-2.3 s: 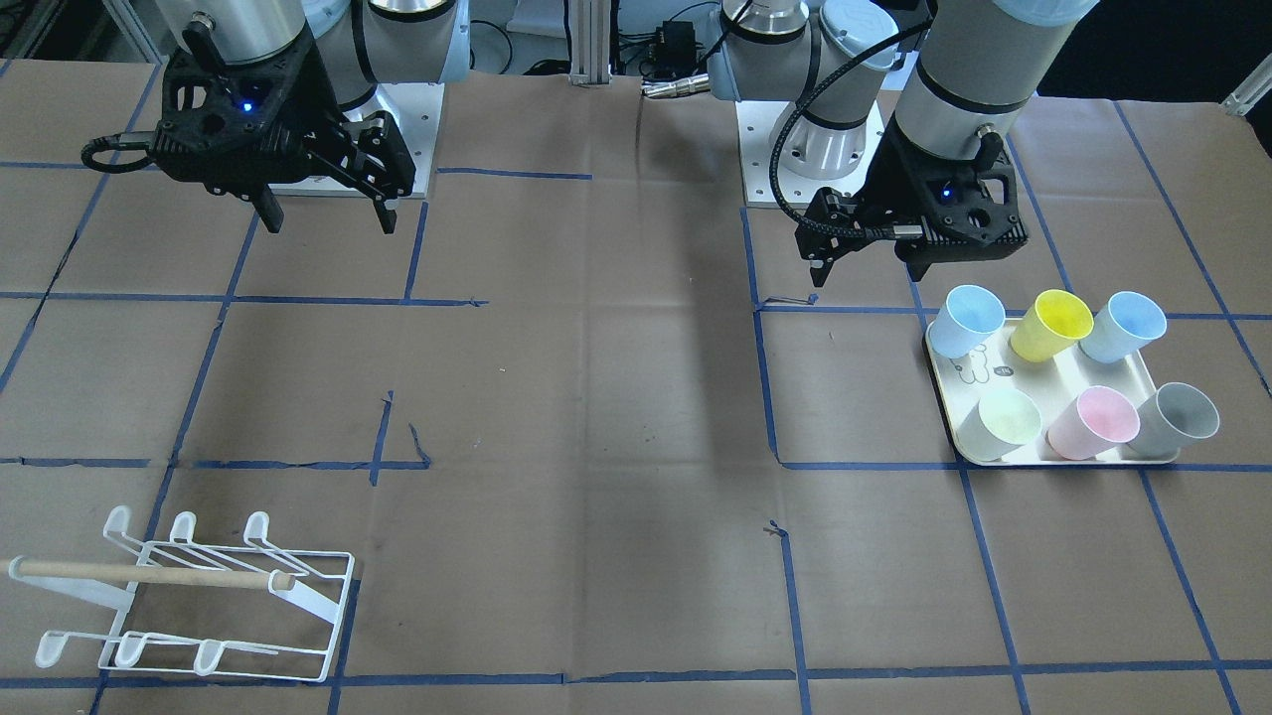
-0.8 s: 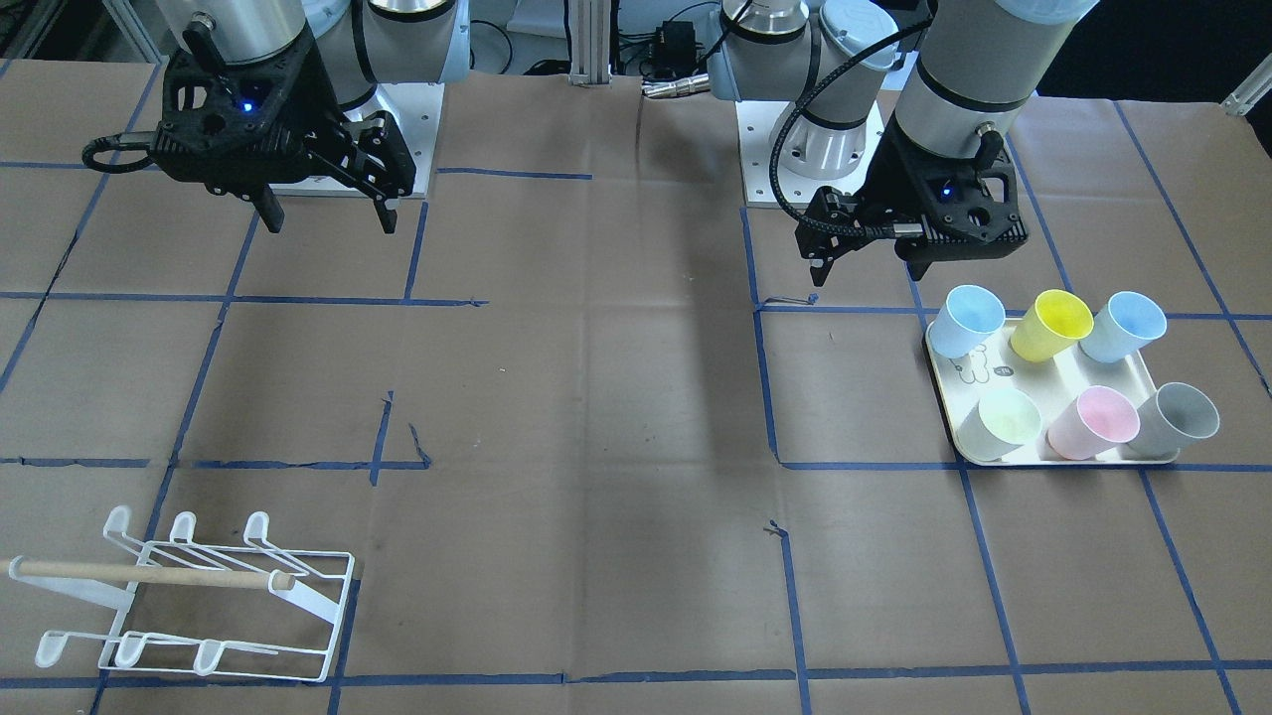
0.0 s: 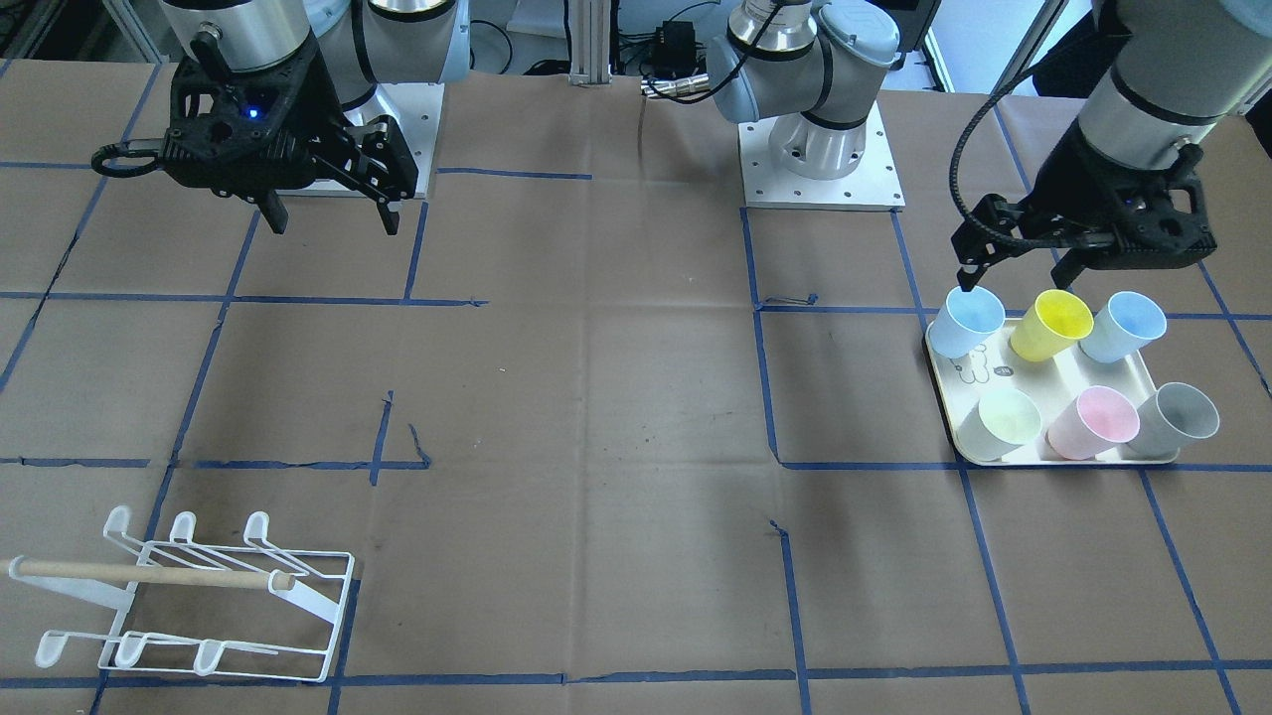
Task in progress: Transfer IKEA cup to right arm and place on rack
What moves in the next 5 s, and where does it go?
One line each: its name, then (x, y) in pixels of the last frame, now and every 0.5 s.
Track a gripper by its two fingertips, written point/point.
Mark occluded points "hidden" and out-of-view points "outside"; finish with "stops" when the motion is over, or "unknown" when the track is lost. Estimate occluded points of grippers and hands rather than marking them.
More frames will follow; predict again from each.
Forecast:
whitish pale green cup: (1000, 423) (1000, 423) (1000, 423) (1000, 423) (1000, 423) (1000, 423) (1000, 423) (1004, 409) (1012, 378) (1021, 348) (922, 377)
robot's left gripper: (1051, 282)/(966, 284) (1090, 286)/(1006, 287) (1085, 336)/(1004, 336) (1059, 383)/(987, 387) (1013, 396)/(947, 400) (1006, 404)/(943, 407) (990, 409)/(962, 410) (998, 400)/(996, 400) (1042, 344)/(1040, 344) (1012, 318)/(1010, 317) (901, 342)/(899, 342)
robot's right gripper: (389, 226)/(288, 225) (392, 233)/(291, 234) (431, 283)/(334, 293) (469, 311)/(384, 322) (501, 322)/(443, 331) (523, 285)/(486, 308) (522, 252)/(495, 278) (513, 239)/(487, 274) (514, 237)/(488, 273) (509, 229)/(483, 270) (498, 226)/(473, 269)

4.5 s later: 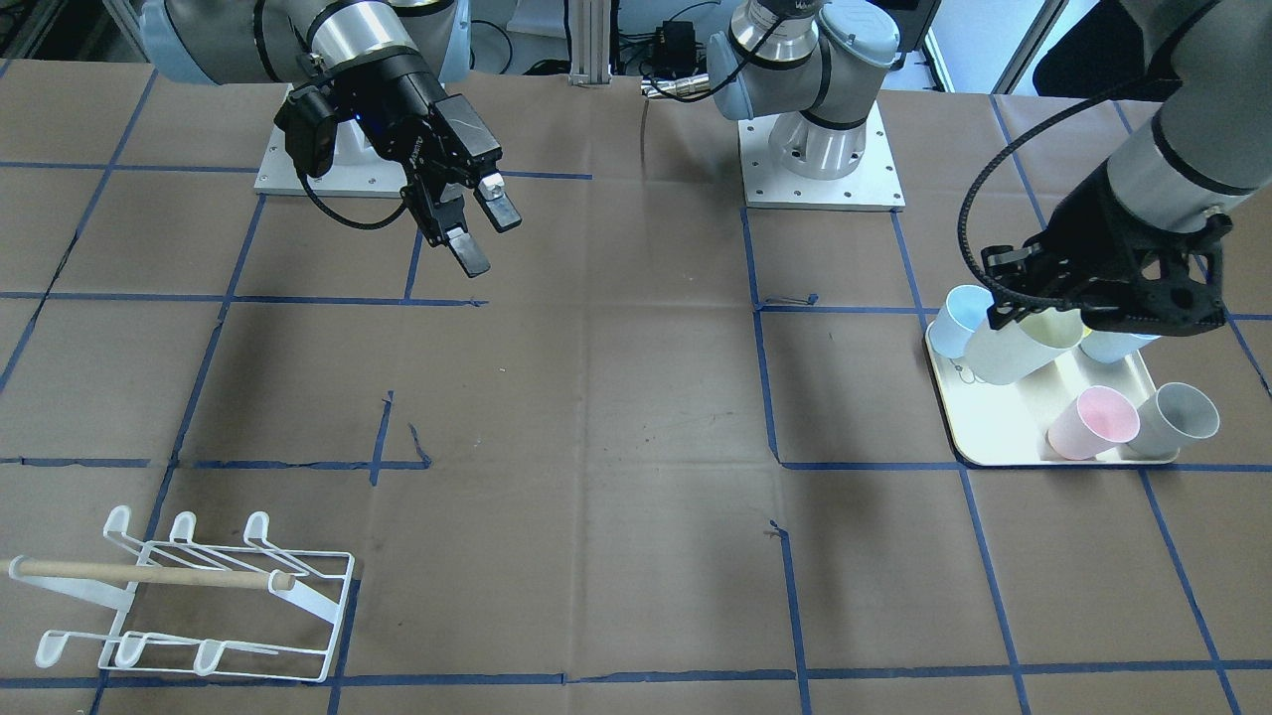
whitish pale green cup: (1022, 346) (914, 379) (815, 400) (734, 388) (654, 376) (607, 323) (596, 314) stops
robot's left gripper: (1005, 319)/(1002, 319) (894, 344)/(892, 344) (791, 360)/(789, 359) (684, 359)/(682, 358) (618, 308)/(616, 306) (592, 278)/(591, 276) (585, 272)/(584, 270) stops
robot's right gripper: (508, 228)/(482, 270) (497, 225)/(472, 269) (486, 236)/(466, 274) (470, 233)/(484, 258) (471, 243)/(488, 262) (484, 268)/(499, 278) (531, 268)/(531, 278) (551, 286)/(547, 293) (568, 311)/(561, 314) (588, 328)/(578, 329) (594, 333)/(583, 333)

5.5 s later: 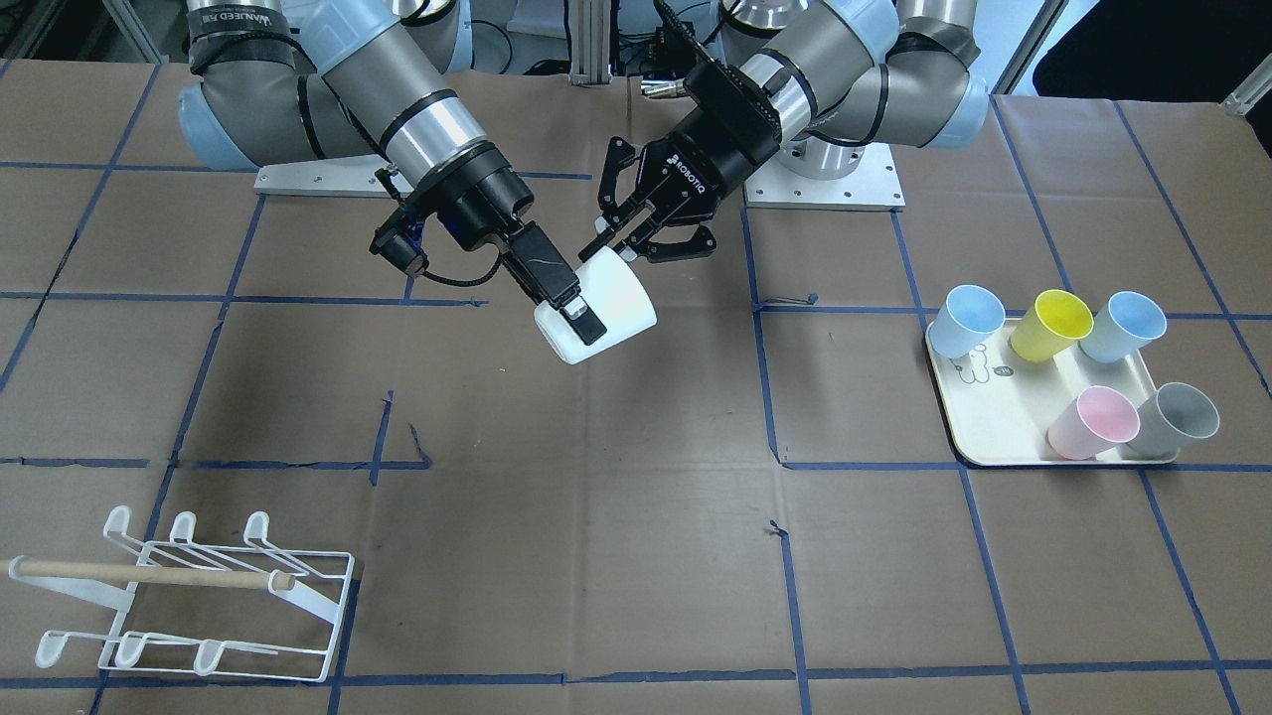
whitish pale green cup: (596, 308) (593, 308) (541, 349) (454, 420) (348, 512) (241, 594) (167, 647) (163, 653) (158, 658) (180, 661) (210, 664)
robot's left gripper: (589, 270)/(584, 265) (608, 286)/(572, 246) (671, 307)/(601, 237) (771, 354)/(693, 296) (857, 404)/(771, 378) (883, 318)/(793, 316) (901, 212)/(811, 215) (937, 189)/(851, 192) (1005, 168)/(926, 176) (1024, 188)/(952, 195) (1010, 253)/(942, 257)
robot's right gripper: (596, 335)/(587, 336) (595, 334)/(586, 335) (580, 351)/(573, 353) (467, 444)/(457, 447) (340, 555)/(311, 554) (195, 666)/(133, 662) outside (147, 713)/(68, 705) (184, 692)/(109, 683) (206, 685)/(127, 677) (216, 677)/(113, 667)

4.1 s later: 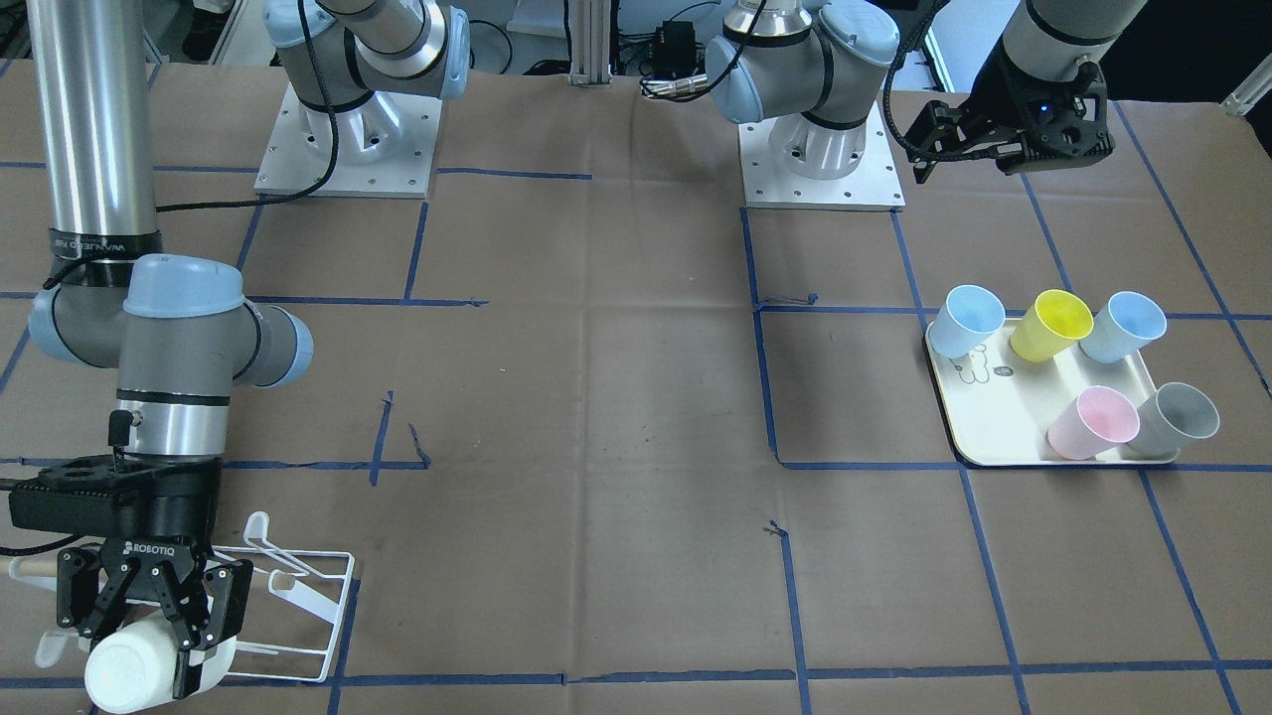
whitish pale green cup: (157, 659) (187, 662) (217, 665) stops
light blue cup: (966, 322) (966, 322) (966, 322) (966, 322) (966, 322) (986, 322) (1014, 322) (1041, 322) (1035, 314) (987, 320) (862, 391)
robot's left gripper: (1013, 166)/(936, 175) (1020, 201)/(949, 207) (1006, 267)/(939, 271) (985, 308)/(921, 312) (966, 311)/(905, 314) (965, 310)/(920, 312) (952, 313)/(950, 313) (1004, 314)/(1002, 314) (1016, 283)/(1013, 283) (938, 303)/(935, 302) (842, 351)/(840, 349)
robot's right gripper: (191, 689)/(117, 680) (213, 682)/(122, 673) (213, 675)/(109, 665) (157, 625)/(41, 618) (193, 466)/(86, 479) (337, 364)/(269, 404) (387, 310)/(376, 363) (392, 286)/(416, 338) stops

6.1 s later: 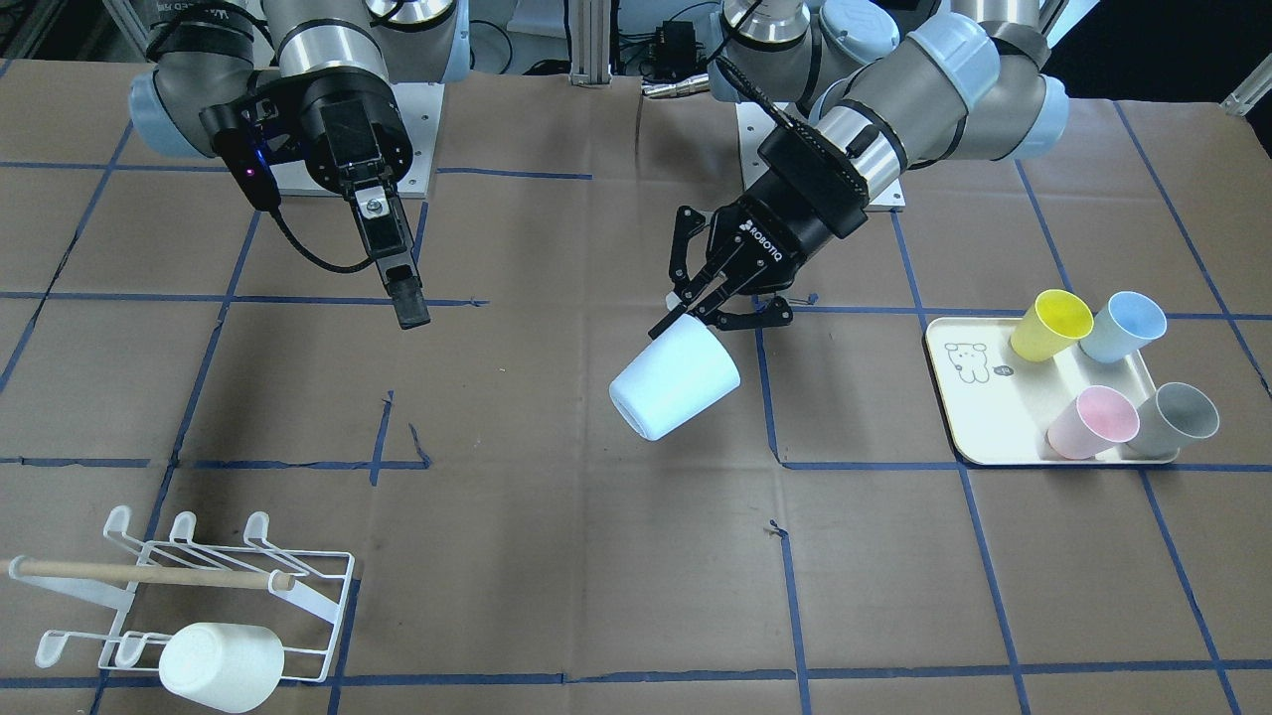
light blue cup: (674, 377) (636, 361) (619, 352) (616, 351) (614, 350) (614, 350) (614, 350) (614, 350) (614, 350) (614, 350) (593, 360)
robot's left gripper: (656, 342)/(654, 340) (610, 323)/(608, 320) (602, 318)/(600, 315) (600, 316)/(598, 314) (600, 316)/(598, 314) (600, 316)/(598, 314) (599, 316)/(598, 314) (599, 316)/(598, 314) (599, 316)/(598, 314) (600, 317)/(597, 312) (626, 331)/(586, 285)
robot's right gripper: (387, 259)/(415, 322) (424, 312)/(445, 347) (481, 330)/(489, 347) (524, 339)/(522, 342) (556, 348)/(547, 348) (588, 361)/(572, 358) (624, 363)/(602, 361) (627, 369)/(607, 366) stops

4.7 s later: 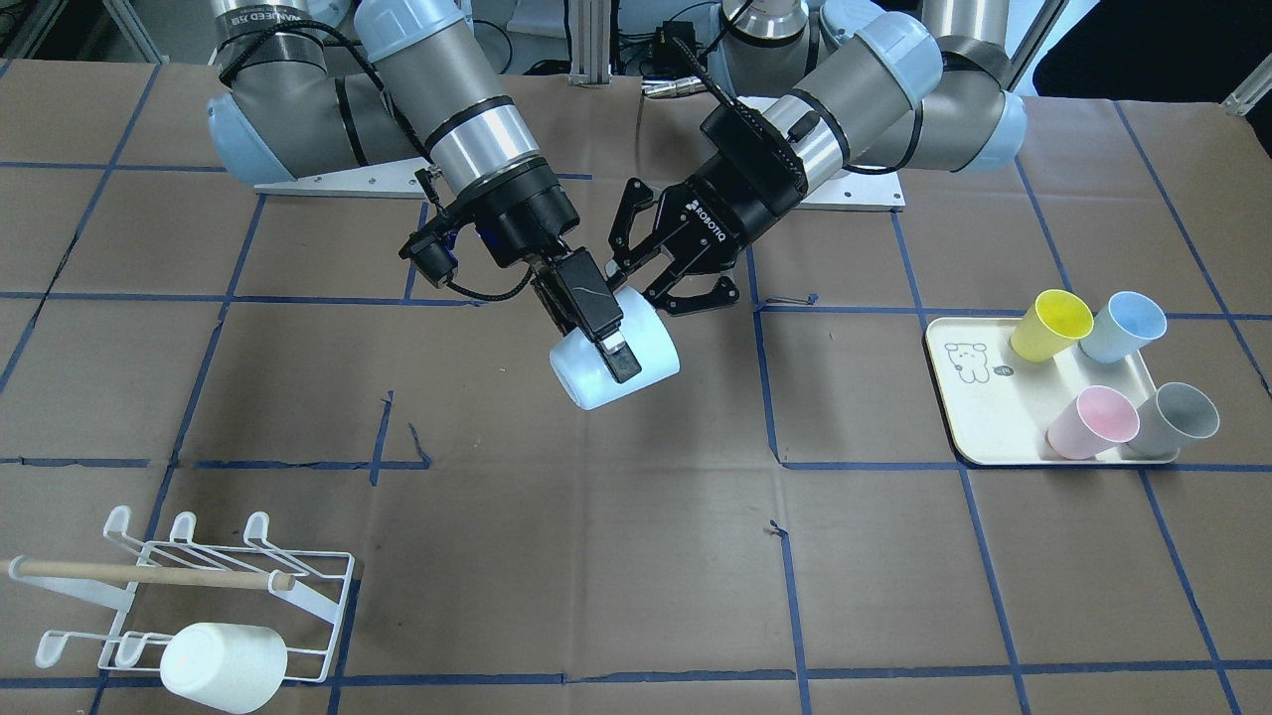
light blue cup: (614, 350) (581, 366) (547, 383) (413, 443) (244, 518) (147, 573) (50, 627) (4, 656) (12, 657) (37, 657) (80, 657)
robot's left gripper: (606, 323)/(592, 306) (653, 337)/(590, 266) (778, 348)/(698, 279) (874, 393)/(788, 351) (886, 370)/(802, 361) (891, 265)/(801, 265) (917, 249)/(826, 250) (931, 248)/(841, 251) (919, 248)/(829, 251) (898, 247)/(808, 249) (912, 249)/(821, 249)
robot's right gripper: (628, 372)/(611, 369) (632, 370)/(615, 368) (590, 394)/(578, 389) (464, 462)/(452, 459) (259, 545)/(228, 543) (75, 600)/(12, 598) outside outside (19, 698)/outside (41, 688)/outside (24, 683)/outside

